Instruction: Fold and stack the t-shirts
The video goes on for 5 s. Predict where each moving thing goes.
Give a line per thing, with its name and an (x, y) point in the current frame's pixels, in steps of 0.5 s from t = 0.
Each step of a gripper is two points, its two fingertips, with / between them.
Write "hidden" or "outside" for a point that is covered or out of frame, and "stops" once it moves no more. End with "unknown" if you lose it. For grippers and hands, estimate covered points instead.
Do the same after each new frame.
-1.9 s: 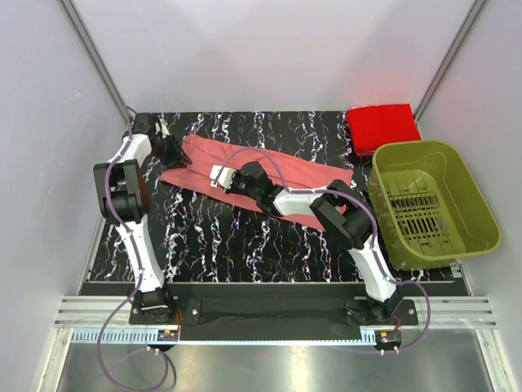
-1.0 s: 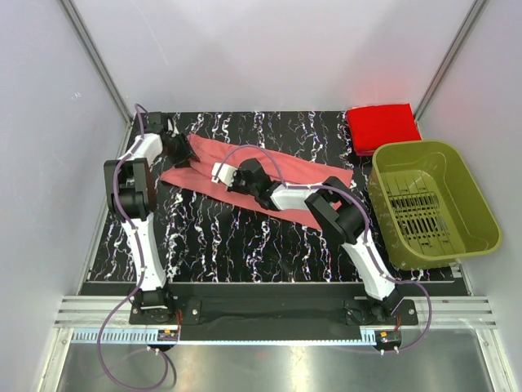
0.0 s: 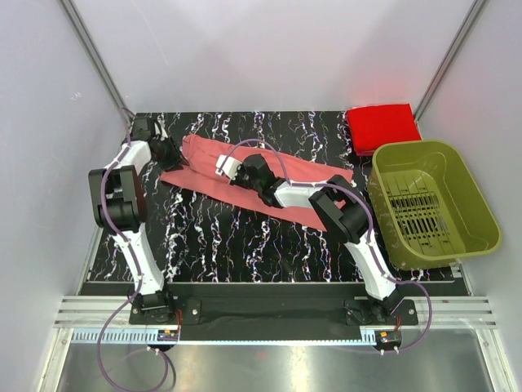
robot's left gripper: (184, 167)/(189, 164) (188, 170)/(193, 166) (191, 166)/(193, 165) (193, 162)/(193, 162) (184, 155)/(185, 154) (190, 165)/(197, 161) (192, 165)/(197, 162) (192, 164)/(195, 162) (183, 162)/(190, 158) (196, 159)/(202, 156) (194, 160)/(204, 153)

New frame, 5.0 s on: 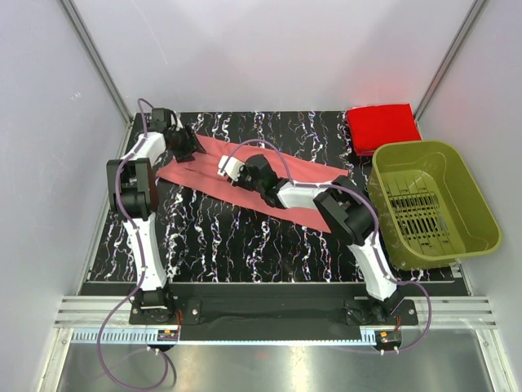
salmon pink t-shirt: (256, 180) (257, 182) (249, 171) (247, 170) (245, 174) (241, 185) (239, 196) (240, 199) (244, 195) (246, 189) (246, 189)
robot's left gripper: (195, 158)/(205, 152) (215, 180)/(226, 173) (200, 152)/(213, 145) (265, 177)/(274, 177) (284, 207)/(287, 207) (239, 242)/(246, 241) (212, 186)/(222, 182) (204, 170)/(213, 166) (215, 159)/(224, 155) (226, 158)/(235, 154) (234, 191)/(245, 188)
robot's right gripper: (239, 177)/(242, 170) (258, 147)/(263, 144) (277, 150)/(280, 149) (306, 157)/(308, 157) (332, 171)/(332, 171) (311, 185)/(313, 184) (287, 227)/(287, 227) (295, 225)/(295, 225) (301, 231)/(301, 231) (286, 238)/(286, 238) (292, 222)/(292, 222)

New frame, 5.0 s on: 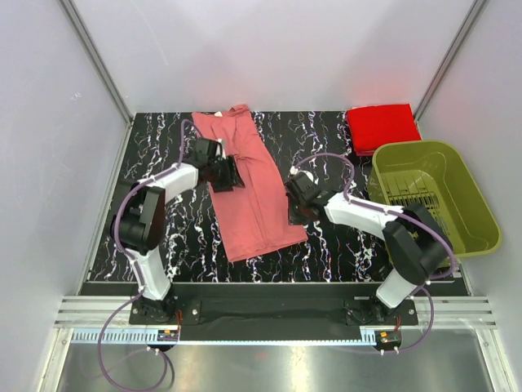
salmon pink t-shirt: (246, 189) (241, 193) (235, 196) stops
robot's left gripper: (232, 189)/(243, 185) (216, 205)/(229, 200) (217, 199)/(230, 196) (237, 240)/(245, 239) (244, 241)/(244, 241) (242, 236)/(242, 236) (238, 244)/(238, 244) (233, 246)/(238, 245) (219, 236)/(230, 233) (194, 250)/(208, 243) (190, 260)/(204, 251)
robot's right gripper: (291, 221)/(291, 221) (284, 247)/(284, 247) (270, 252)/(272, 252) (278, 209)/(280, 209) (278, 214)/(281, 214) (278, 217)/(281, 217) (273, 216)/(276, 216) (269, 211)/(272, 211) (274, 236)/(286, 237) (271, 262)/(281, 264) (272, 262)/(276, 263)

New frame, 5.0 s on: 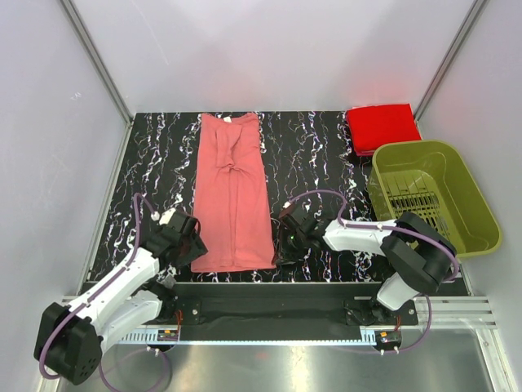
robot's left gripper: (190, 260)/(204, 251) (201, 262)/(215, 256) (201, 274)/(214, 269) (200, 277)/(213, 271) (201, 276)/(213, 271) (211, 263)/(221, 259) (250, 255)/(259, 254) (250, 258)/(262, 257) (249, 259)/(260, 259) (248, 261)/(256, 261) (247, 263)/(253, 262)
robot's right gripper: (273, 263)/(275, 263) (283, 264)/(283, 264) (287, 265)/(287, 265) (288, 266)/(288, 266) (288, 266)/(288, 266) (288, 267)/(293, 268) (294, 262)/(299, 263) stops

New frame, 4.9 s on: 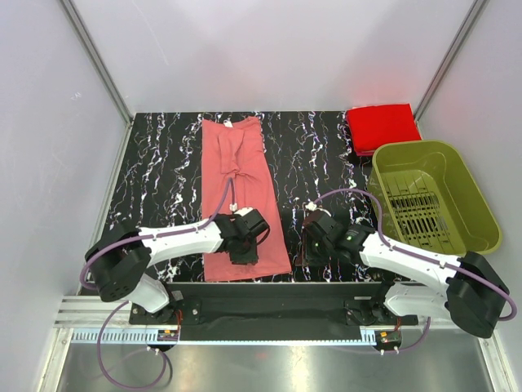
robot's left gripper: (247, 262)/(254, 261) (251, 264)/(252, 264) (249, 263)/(249, 263) (246, 266)/(246, 266) (245, 266)/(245, 266) (243, 267)/(243, 267) (243, 267)/(243, 267) (242, 267)/(243, 267) (240, 257)/(252, 256) (203, 271)/(217, 267) (197, 279)/(210, 274)
robot's right gripper: (296, 263)/(301, 263) (296, 263)/(301, 263) (295, 262)/(300, 262) (293, 261)/(296, 261) (286, 259)/(287, 259) (280, 261)/(280, 261) (283, 266)/(283, 266) (284, 273)/(284, 273) (284, 270)/(287, 270) (284, 270)/(291, 271) (283, 271)/(287, 271)

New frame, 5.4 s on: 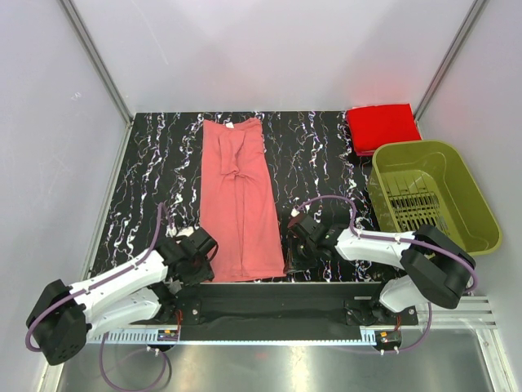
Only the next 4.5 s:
salmon pink t-shirt: (238, 205) (238, 205) (238, 205) (238, 205) (237, 194) (236, 182) (235, 172) stops
robot's left gripper: (200, 282)/(210, 278) (198, 279)/(209, 273) (197, 280)/(202, 277) (204, 272)/(204, 272) (202, 248)/(202, 248) (201, 200)/(201, 200) (203, 164)/(203, 164) (200, 167)/(200, 167) (187, 165)/(195, 160) (198, 191)/(207, 186)
robot's right gripper: (285, 271)/(285, 271) (284, 271)/(284, 271) (283, 271)/(283, 271) (283, 271)/(283, 271) (276, 248)/(276, 248) (267, 196)/(267, 196) (267, 164)/(267, 164) (265, 164)/(265, 164) (261, 155)/(267, 154) (265, 174)/(271, 173)

